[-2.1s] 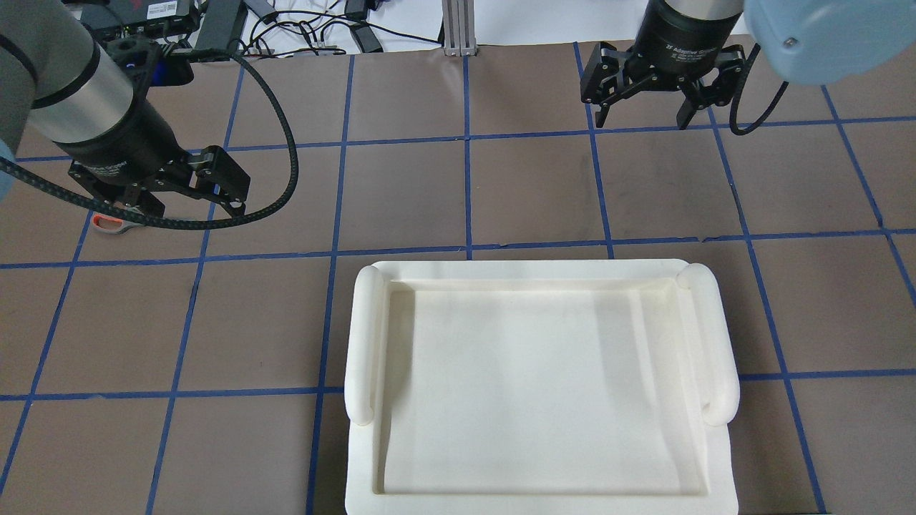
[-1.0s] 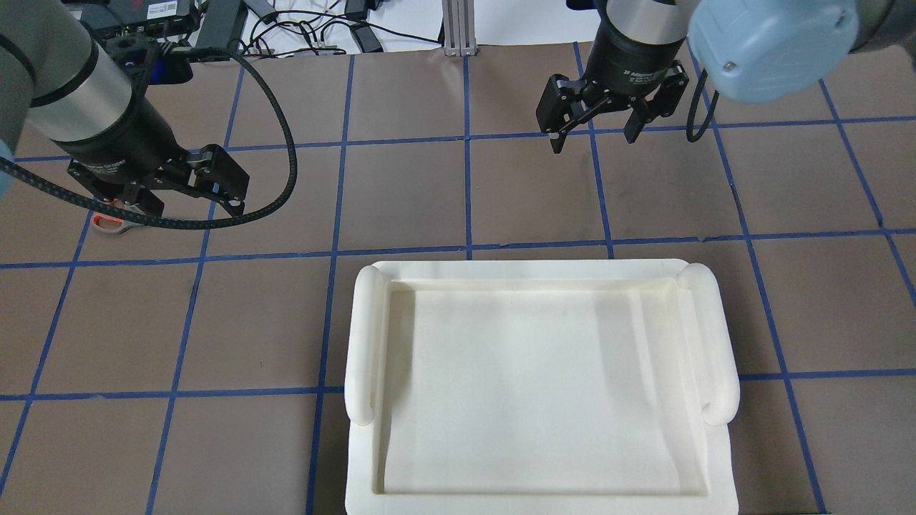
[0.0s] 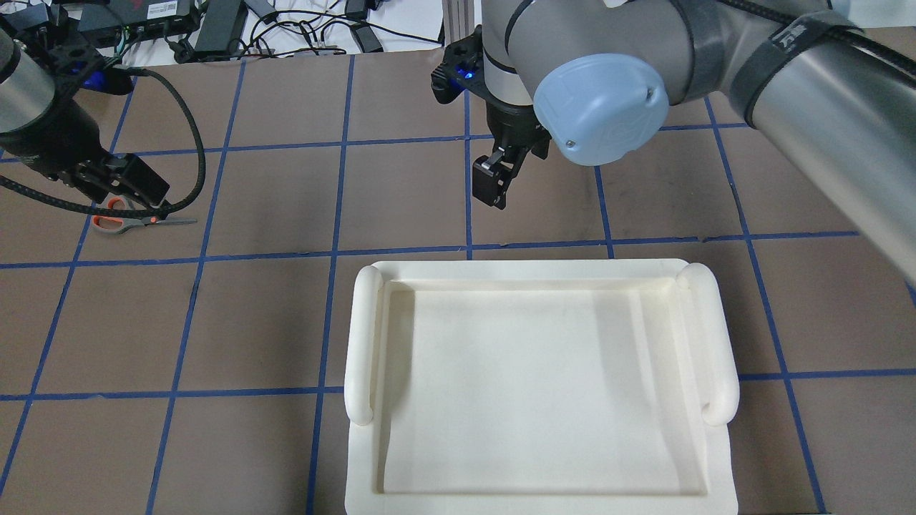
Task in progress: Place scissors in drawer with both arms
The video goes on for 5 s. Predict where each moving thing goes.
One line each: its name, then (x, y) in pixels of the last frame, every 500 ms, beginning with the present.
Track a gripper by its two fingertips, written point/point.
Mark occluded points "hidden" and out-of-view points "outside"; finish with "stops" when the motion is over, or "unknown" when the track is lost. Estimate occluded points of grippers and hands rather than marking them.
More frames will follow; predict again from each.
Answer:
orange-handled scissors: (135, 217) (135, 217) (135, 217) (135, 217) (135, 217) (135, 217) (135, 217) (135, 217) (136, 206) (137, 191) (138, 177)
robot's left gripper: (108, 199)/(167, 213) (107, 191)/(145, 220) (114, 188)/(129, 227) (112, 194)/(115, 235) (126, 192)/(120, 234) (139, 198)/(130, 239) (144, 200)/(135, 239) (146, 204)/(138, 236) (144, 210)/(139, 226) (147, 192)/(142, 208) (152, 168)/(146, 186)
robot's right gripper: (500, 203)/(539, 157) (483, 235)/(505, 187) (494, 249)/(500, 199) (507, 269)/(500, 224) (515, 276)/(505, 233) (515, 280)/(506, 238) (514, 284)/(506, 242) (515, 289)/(507, 248) (514, 292)/(507, 252) (517, 298)/(509, 257) (515, 291)/(507, 250)

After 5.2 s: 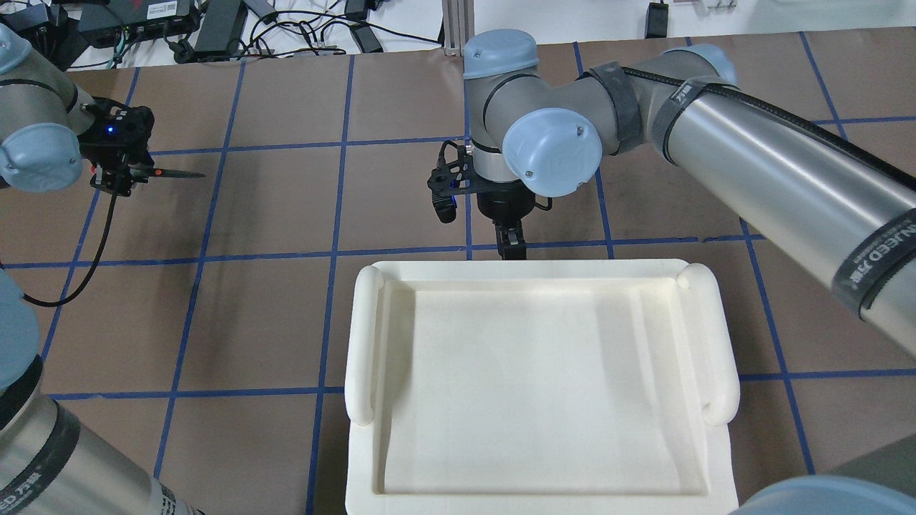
orange-handled scissors: (139, 172) (143, 171) (147, 169) (152, 168) (159, 167) (167, 166) (177, 164) (186, 162) (202, 156) (220, 151) (243, 149)
wooden drawer with white handle: hidden hidden hidden hidden (512, 279) (512, 265) (512, 254) (512, 242) (511, 237) stops
robot's left gripper: (152, 166)/(147, 183) (154, 167)/(148, 184) (156, 165)/(150, 183) (168, 160)/(163, 178) (173, 162)/(168, 180) (174, 163)/(169, 181) (179, 164)/(174, 181) (198, 157)/(193, 174) (215, 148)/(210, 166) (233, 143)/(229, 162) (255, 142)/(251, 161)
robot's right gripper: (515, 287)/(507, 247) (515, 269)/(507, 229) (514, 258)/(507, 218) (512, 242)/(504, 203) (510, 227)/(504, 188) (512, 209)/(506, 170) (508, 196)/(503, 157) (510, 189)/(505, 150) (510, 184)/(505, 144) (506, 184)/(501, 145) (503, 171)/(498, 130)

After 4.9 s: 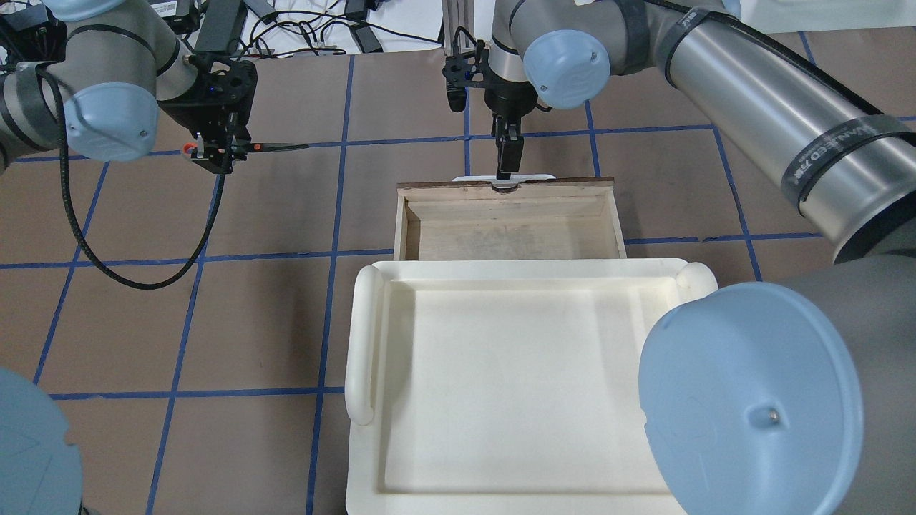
orange-handled scissors: (236, 149) (268, 150) (304, 155) (369, 172) (428, 198) (463, 231) (468, 245) (467, 252) stops
robot's left gripper: (249, 142)/(245, 162) (280, 141)/(276, 161) (317, 148)/(314, 169) (379, 163)/(377, 185) (437, 190)/(434, 212) (470, 224)/(467, 246) (475, 241)/(472, 263) (474, 237)/(472, 265) (458, 194)/(477, 237) (345, 129)/(400, 153) (252, 150)/(318, 150)
robot's right gripper: (504, 176)/(499, 136) (520, 152)/(518, 109) (582, 117)/(593, 66) (646, 120)/(684, 67) (655, 109)/(722, 77) (659, 111)/(735, 94) (671, 116)/(752, 109) (686, 132)/(771, 125) (690, 135)/(775, 126) (691, 135)/(777, 128) (665, 142)/(752, 137)

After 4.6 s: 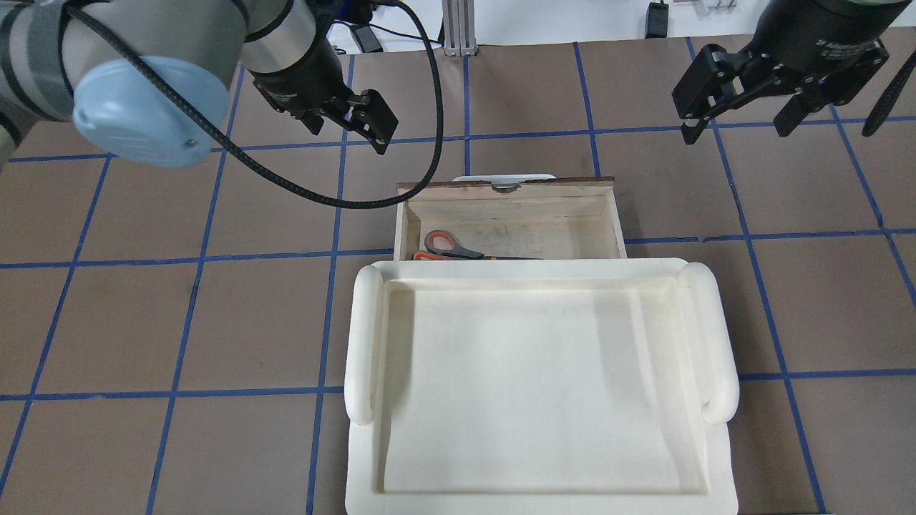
robot's left gripper: (320, 131)/(380, 147) (242, 155)/(309, 153) (188, 169)/(259, 167) (179, 190)/(252, 187) (178, 203)/(251, 200) stops
robot's right gripper: (689, 136)/(775, 129) (659, 144)/(745, 139) (652, 153)/(737, 148) (647, 151)/(731, 148) stops

